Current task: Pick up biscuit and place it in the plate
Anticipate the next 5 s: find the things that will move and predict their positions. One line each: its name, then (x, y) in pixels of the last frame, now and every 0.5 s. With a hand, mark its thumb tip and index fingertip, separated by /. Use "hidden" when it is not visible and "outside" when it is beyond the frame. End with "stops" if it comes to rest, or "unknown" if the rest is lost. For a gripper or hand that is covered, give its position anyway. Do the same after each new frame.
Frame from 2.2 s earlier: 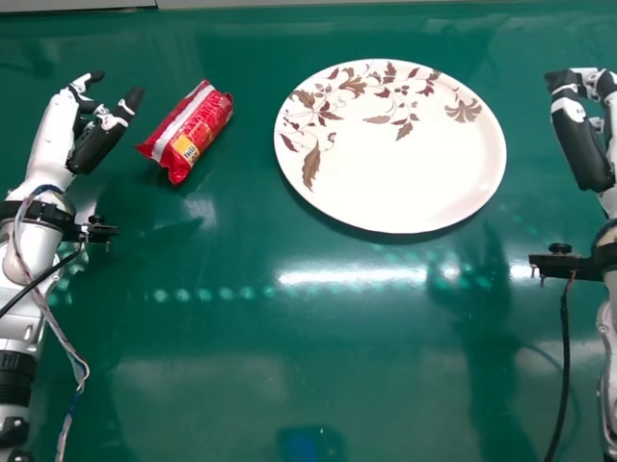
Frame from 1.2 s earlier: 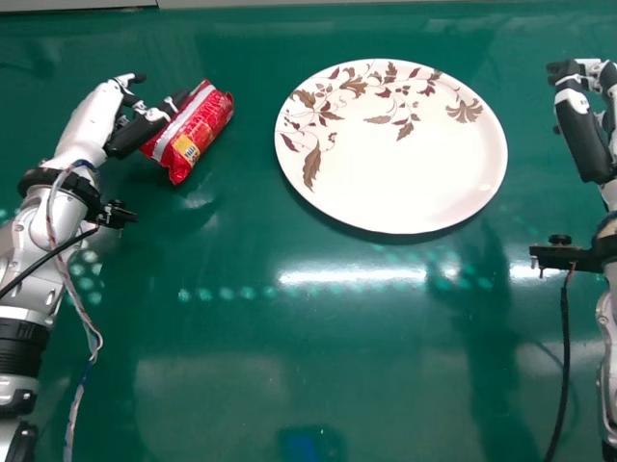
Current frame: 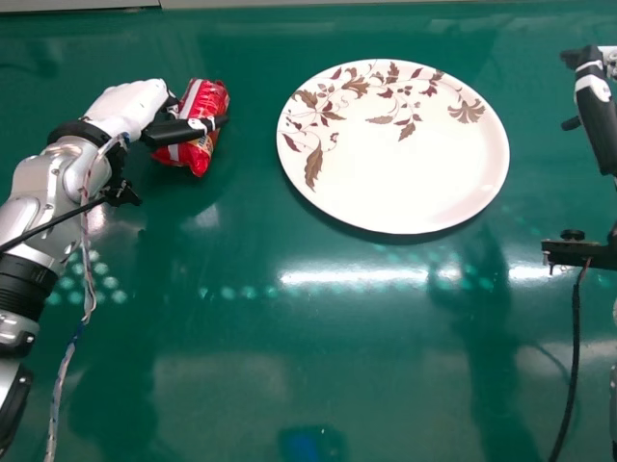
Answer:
red biscuit packet: (193, 126) (201, 111) (175, 143) (158, 163) (161, 160) (179, 146) (198, 117) (251, 89) (356, 54) (409, 75) (399, 90)
left robot hand: (227, 118)/(181, 105) (251, 115)/(216, 75) (231, 134)/(197, 101) (211, 143)/(177, 116) (213, 138)/(181, 112) (229, 116)/(194, 89) (242, 77)/(203, 50) (297, 46)/(251, 13) (403, 8)/(361, 1) (466, 28)/(424, 0) (457, 53)/(423, 13)
right robot hand: (584, 51)/(562, 56) (592, 39)/(569, 43) (604, 41)/(580, 42) (613, 42)/(590, 40) (613, 44)/(591, 42) (612, 48)/(590, 47) (607, 46)/(582, 49) (599, 43)/(575, 47) (592, 42)/(566, 46) (587, 45)/(562, 49) (587, 48)/(561, 53)

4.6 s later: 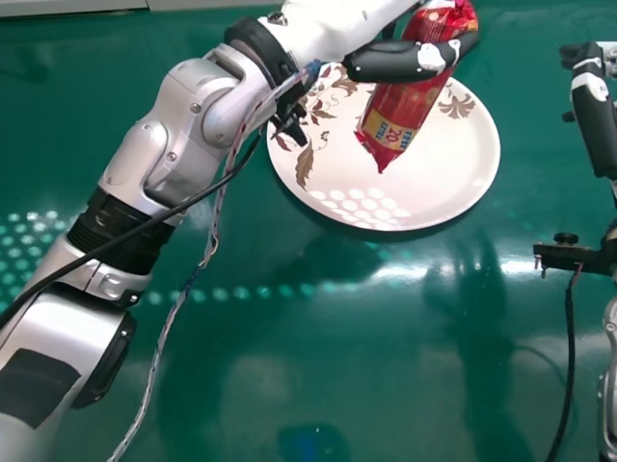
red biscuit packet: (416, 82) (394, 91) (394, 101) (394, 110) (389, 118) (370, 121) (351, 125) (343, 126) stops
left robot hand: (476, 36)/(434, 0) (452, 57)/(420, 16) (451, 71)/(423, 31) (449, 86)/(427, 47) (445, 98)/(426, 59) (429, 105)/(413, 61) (412, 111)/(400, 63) (413, 105)/(412, 27) (414, 68)/(409, 0) (382, 11)/(361, 0) (332, 0)/(286, 0)
right robot hand: (586, 46)/(561, 50) (587, 49)/(561, 54) (585, 53)/(559, 58) (583, 56)/(558, 62) (583, 60)/(558, 66) (591, 64)/(564, 71) (599, 68)/(570, 75) (603, 69)/(573, 76) (596, 71)/(568, 77) (585, 78)/(563, 81) (572, 87)/(552, 89)

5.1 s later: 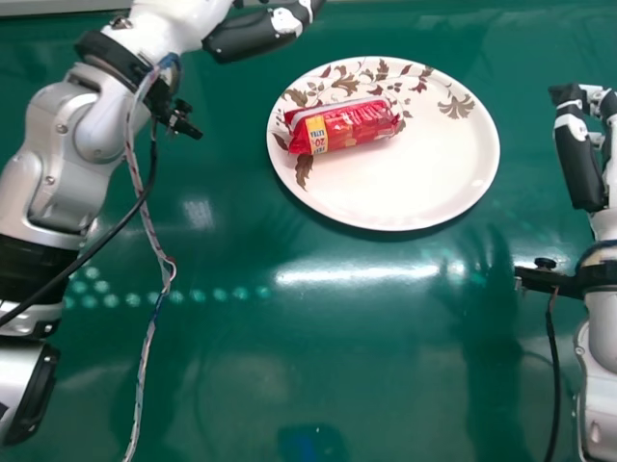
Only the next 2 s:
left robot hand: (321, 0)/(270, 0) (186, 0)/(140, 0) (60, 0)/(111, 0) (46, 0)/(108, 6) (37, 2)/(98, 21)
right robot hand: (569, 89)/(550, 90) (566, 104)/(550, 103) (586, 94)/(564, 92) (595, 85)/(563, 82) (555, 76)/(526, 67)

